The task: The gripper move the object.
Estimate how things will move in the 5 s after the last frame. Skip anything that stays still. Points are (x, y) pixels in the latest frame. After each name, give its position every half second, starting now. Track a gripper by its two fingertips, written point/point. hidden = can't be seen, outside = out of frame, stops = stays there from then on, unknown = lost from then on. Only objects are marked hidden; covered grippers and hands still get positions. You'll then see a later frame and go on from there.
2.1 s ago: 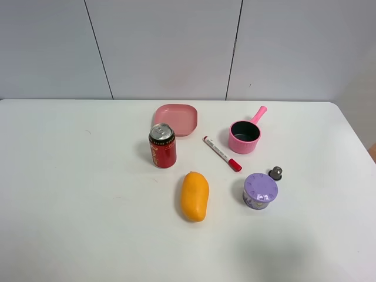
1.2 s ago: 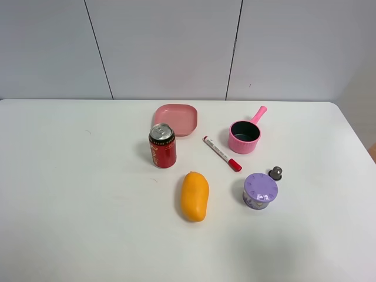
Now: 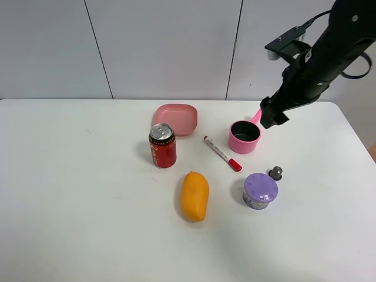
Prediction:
pink toy saucepan: (246, 134) (246, 134) (246, 134) (246, 134) (246, 134) (246, 134) (246, 134) (246, 134) (249, 130) (226, 106) (197, 78)
black robot gripper: (265, 127)/(282, 123) (244, 138)/(257, 136) (234, 149)/(245, 147) (231, 149)/(242, 148) (227, 152)/(237, 151) (227, 151)/(237, 151) (226, 150)/(234, 150) (225, 148)/(229, 149) (225, 145)/(227, 146) (201, 126)/(204, 127) (174, 104)/(177, 106)

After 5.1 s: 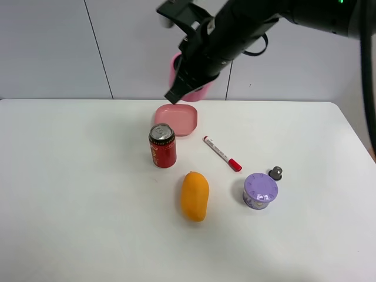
pink toy saucepan: (192, 74) (131, 110) (111, 160) (115, 172) (117, 177) stops
black robot gripper: (169, 100)/(173, 102) (104, 146)/(108, 148) (87, 203)/(92, 204) (94, 215)/(99, 216) (98, 220)/(103, 221) (96, 156)/(109, 159) (92, 79)/(115, 83) (89, 23)/(119, 29) outside outside outside

